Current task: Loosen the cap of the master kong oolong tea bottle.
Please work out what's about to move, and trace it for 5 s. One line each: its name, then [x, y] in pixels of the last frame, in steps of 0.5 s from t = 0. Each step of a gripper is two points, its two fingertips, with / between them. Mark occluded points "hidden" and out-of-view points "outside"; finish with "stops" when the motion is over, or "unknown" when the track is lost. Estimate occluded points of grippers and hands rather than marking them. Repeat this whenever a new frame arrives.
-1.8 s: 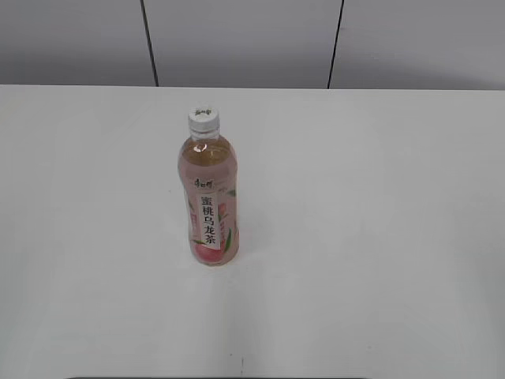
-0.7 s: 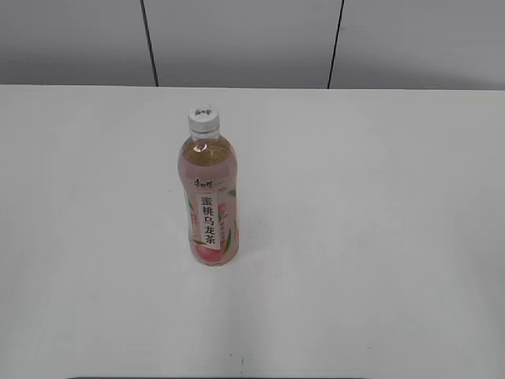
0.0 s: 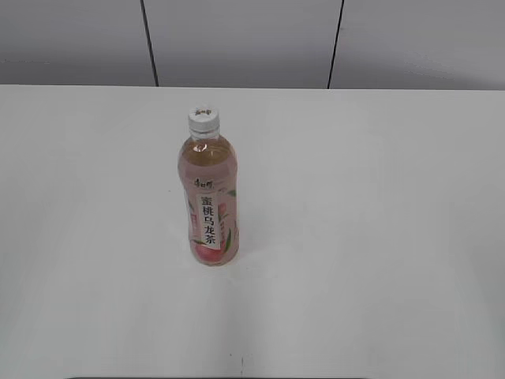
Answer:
robot's left gripper: outside outside outside outside [52, 139]/[76, 148] [91, 197]/[119, 214] [140, 188]/[163, 215] [154, 168]/[181, 194] [182, 148]/[206, 175] [197, 146]/[221, 172] [206, 159]/[230, 185]

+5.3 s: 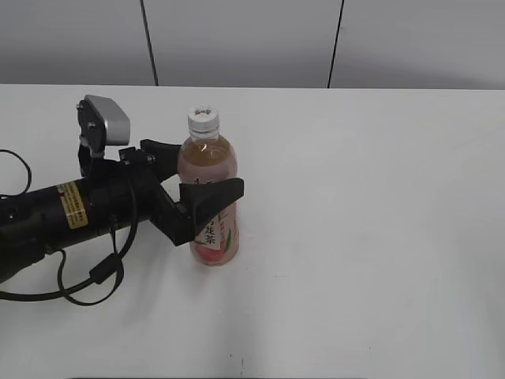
robot's right gripper: outside outside outside outside outside outside outside [490, 34]/outside [414, 10]/outside [283, 23]/[299, 1] [218, 54]/[249, 40]

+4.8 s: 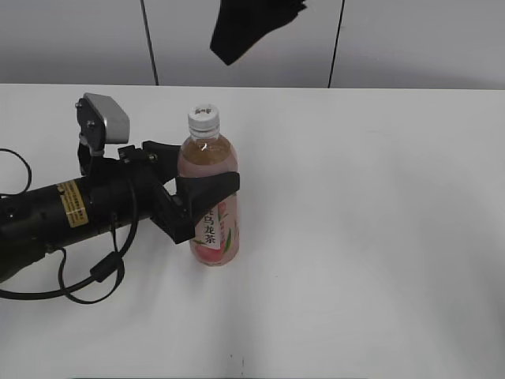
robot's right gripper: [226, 52]/[248, 31] [193, 70]/[232, 64] [151, 74]/[197, 73] [167, 96]/[209, 88] [173, 94]/[214, 85] [183, 96]/[223, 88] [179, 119]/[217, 111] [186, 118]/[213, 112] [188, 120]/[210, 110] [191, 124]/[205, 108] [197, 125]/[201, 105]

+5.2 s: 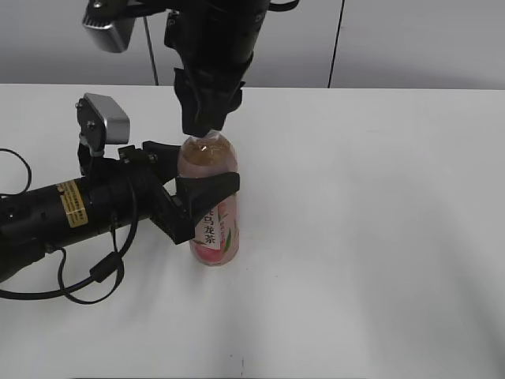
robot's right gripper: [200, 125]/[200, 104] [203, 125]/[198, 104] [210, 125]/[194, 105] [209, 125]/[193, 106] [208, 127]/[195, 102] [204, 126]/[203, 84] [162, 39]/[211, 25] [130, 34]/[190, 40] [161, 90]/[215, 87] [180, 116]/[231, 111] [183, 131]/[231, 125]

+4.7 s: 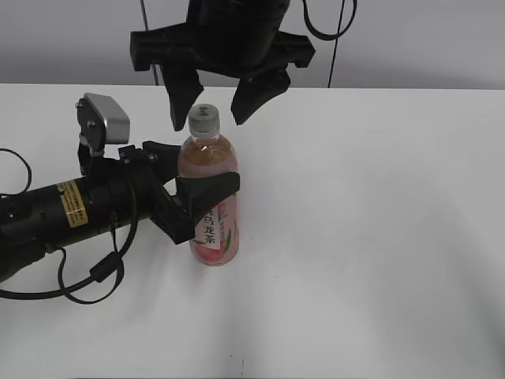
robot's right gripper: [181, 121]/[232, 115] [184, 124]/[229, 118] [183, 132]/[221, 126] [190, 131]/[217, 126] [196, 135]/[214, 122] [203, 138]/[208, 118] [211, 136]/[209, 114] [214, 136]/[206, 114] [214, 136]/[204, 114] [220, 135]/[218, 105] [211, 131]/[228, 90]

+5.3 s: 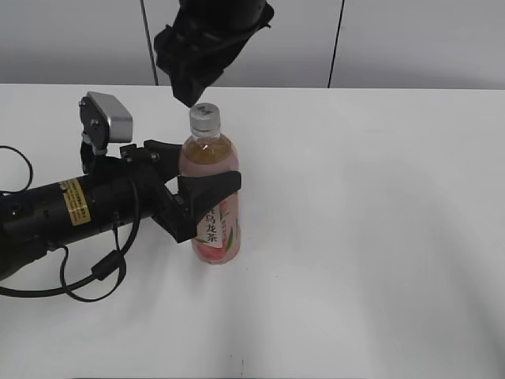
robot's right gripper: [192, 95]/[223, 60] [171, 92]/[216, 71] [172, 73]/[212, 63] [185, 112]/[223, 101] [189, 124]/[222, 114] [198, 123]/[219, 112] [207, 128]/[212, 107] [215, 127]/[205, 106] [220, 124]/[202, 105] [219, 122]/[196, 106] [218, 120]/[193, 107]

